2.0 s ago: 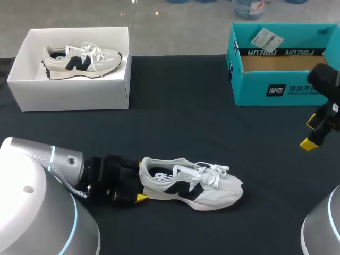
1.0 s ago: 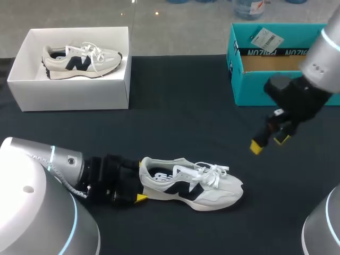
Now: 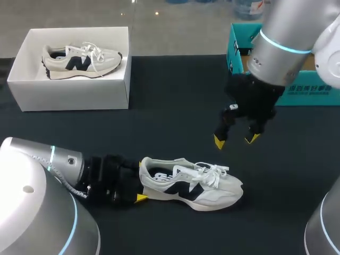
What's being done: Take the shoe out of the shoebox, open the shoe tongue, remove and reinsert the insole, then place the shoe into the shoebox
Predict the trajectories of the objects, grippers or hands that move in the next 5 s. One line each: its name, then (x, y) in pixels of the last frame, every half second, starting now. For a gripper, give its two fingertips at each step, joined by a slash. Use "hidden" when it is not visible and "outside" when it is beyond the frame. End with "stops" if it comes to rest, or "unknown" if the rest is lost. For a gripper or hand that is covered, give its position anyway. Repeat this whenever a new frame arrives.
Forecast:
robot's right gripper: (220, 148)/(246, 142) (198, 158)/(229, 160) (186, 159)/(217, 160) (187, 156)/(219, 160) (169, 157)/(201, 158) (166, 163)/(197, 159) (164, 170)/(194, 164) (165, 180)/(193, 171) (169, 184)/(195, 174) (169, 186)/(195, 175) (183, 178)/(195, 173)

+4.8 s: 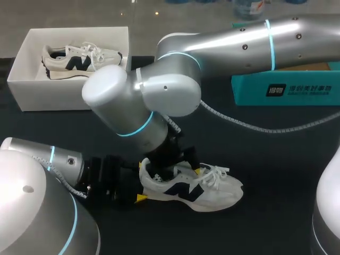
robot's right gripper: (176, 182)/(197, 174) (193, 172)/(194, 172) (188, 168)/(201, 164) (176, 164)/(199, 158) (180, 168)/(193, 164) (178, 170)/(197, 165) (169, 168)/(198, 162) (172, 168)/(202, 162) (177, 167)/(207, 159) (174, 168)/(203, 158) (178, 173)/(206, 163)

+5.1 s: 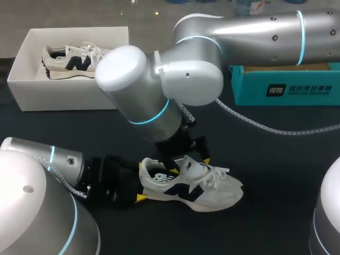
robot's right gripper: (180, 172)/(206, 163) (201, 167)/(205, 166) (205, 167)/(215, 165) (207, 169)/(224, 166) (184, 157)/(215, 153) (182, 153)/(214, 155) (183, 150)/(214, 157) (176, 146)/(206, 145) (169, 152)/(196, 144) (171, 152)/(197, 144) (168, 152)/(187, 137)

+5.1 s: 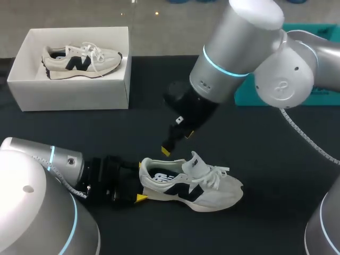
robot's right gripper: (166, 154)/(183, 137) (168, 161)/(175, 139) (172, 157)/(176, 144) (173, 158)/(173, 157) (175, 167)/(175, 167) (178, 168)/(178, 168) (178, 170)/(178, 170) (177, 172)/(177, 172) (175, 177)/(178, 169) (172, 182)/(175, 174) (169, 184)/(169, 181)

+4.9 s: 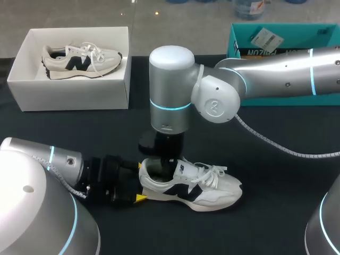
robot's right gripper: (168, 185)/(170, 179) (169, 183)/(170, 183) (171, 183)/(171, 182) (174, 178)/(175, 177) (178, 173)/(178, 172) (179, 164)/(179, 163) (173, 160)/(173, 160) (173, 168)/(175, 161) (176, 163)/(178, 155) (172, 165)/(173, 158) (168, 166)/(169, 158)

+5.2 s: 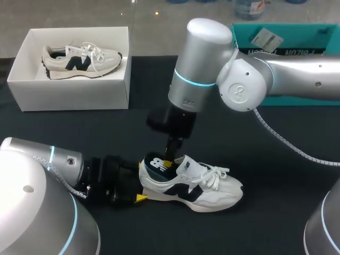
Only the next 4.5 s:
black insole: (188, 181) (187, 182) (187, 181) (181, 162) (174, 143) (170, 128) (170, 127) (171, 126) (167, 106) (165, 94)
robot's right gripper: (166, 166)/(168, 159) (165, 167)/(165, 167) (166, 165)/(166, 165) (166, 146)/(166, 146) (161, 115)/(161, 115) (159, 98)/(159, 97) (159, 98)/(159, 98) (158, 96)/(158, 95) (152, 74)/(152, 74) (153, 65)/(154, 65)

